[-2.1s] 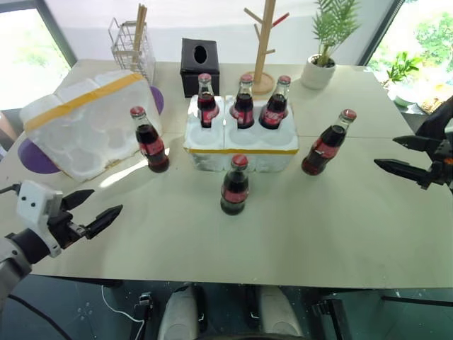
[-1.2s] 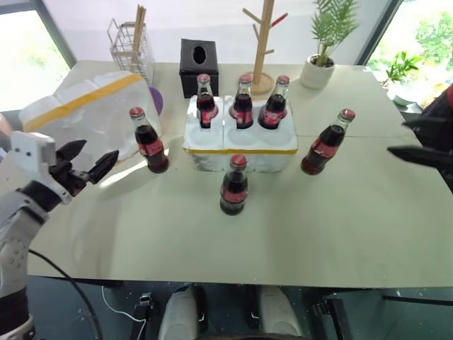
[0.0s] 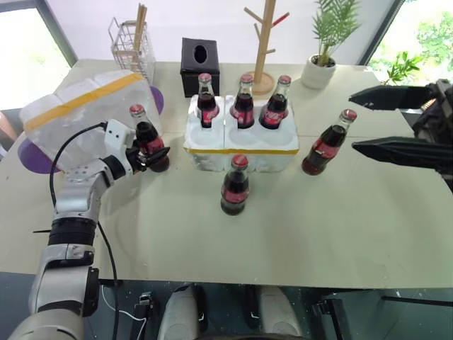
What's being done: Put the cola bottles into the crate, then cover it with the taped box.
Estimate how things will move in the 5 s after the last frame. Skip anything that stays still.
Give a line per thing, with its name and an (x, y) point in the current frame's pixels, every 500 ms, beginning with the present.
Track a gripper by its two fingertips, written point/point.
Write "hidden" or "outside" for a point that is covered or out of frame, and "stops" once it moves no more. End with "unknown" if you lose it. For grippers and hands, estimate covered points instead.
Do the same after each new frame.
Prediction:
glass cola bottle: (151, 142) (172, 128) (198, 111) (207, 116) (204, 125) stops
glass cola bottle: (235, 187) (235, 187) (235, 187) (235, 187) (235, 187) (235, 187) (235, 187) (244, 147) (253, 108) (248, 116) (244, 124)
left gripper: (147, 135)/(170, 148) (171, 125)/(191, 138) (201, 113)/(216, 126) (210, 110)/(224, 127) (200, 110)/(215, 135) (179, 170)/(183, 206) (181, 163)/(189, 197) (183, 149)/(193, 182) (186, 138)/(198, 170) (202, 137)/(212, 170) (217, 136)/(226, 170)
right gripper: (349, 98)/(352, 145) (344, 106)/(341, 149) (340, 114)/(330, 153) (331, 120)/(318, 158) (308, 136)/(296, 172) (263, 170)/(253, 199) (232, 174)/(224, 202) (235, 140)/(224, 159) (248, 108)/(235, 122) (273, 128)/(257, 145) (299, 149)/(279, 168)

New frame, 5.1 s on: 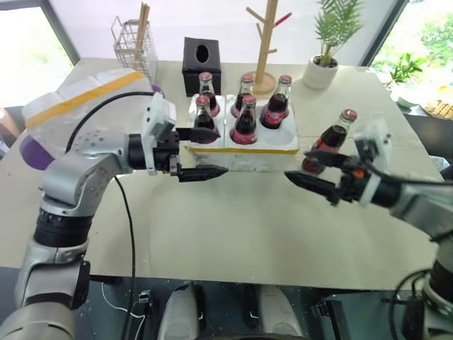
glass cola bottle: (326, 145) (326, 128) (326, 106) (306, 99) (278, 113) (277, 125) stops
white foam box with yellow tape: (92, 124) (92, 124) (92, 124) (92, 124) (92, 124) (92, 124) (92, 124) (92, 124) (95, 120) (100, 115) (134, 26)
left gripper: (220, 135)/(229, 170) (225, 131)/(233, 166) (224, 129)/(232, 165) (221, 127)/(230, 162) (215, 127)/(226, 161) (138, 125)/(154, 159) (74, 131)/(92, 164) (18, 140)/(38, 171) (32, 142)/(47, 165) (48, 143)/(56, 155) (87, 52)/(92, 61)
right gripper: (304, 153)/(284, 173) (319, 137)/(299, 150) (316, 106)/(299, 115) (294, 94)/(279, 103) (269, 111)/(256, 122) (301, 87)/(282, 104) (312, 77)/(296, 101) (314, 72)/(304, 103) (324, 78)/(313, 110) (331, 89)/(319, 122) (340, 95)/(325, 127)

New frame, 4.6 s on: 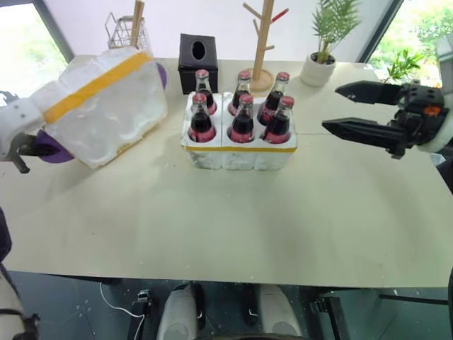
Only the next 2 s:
white foam box with yellow tape: (102, 107) (142, 6) (246, 56) (248, 85) (249, 103)
left gripper: (53, 140)/(60, 150) (95, 30)/(100, 38) (173, 55)/(176, 62) (177, 86)/(182, 107) (168, 109)/(173, 140)
right gripper: (335, 90)/(321, 124) (341, 96)/(326, 127) (356, 102)/(338, 130) (357, 108)/(339, 134) (360, 114)/(341, 138)

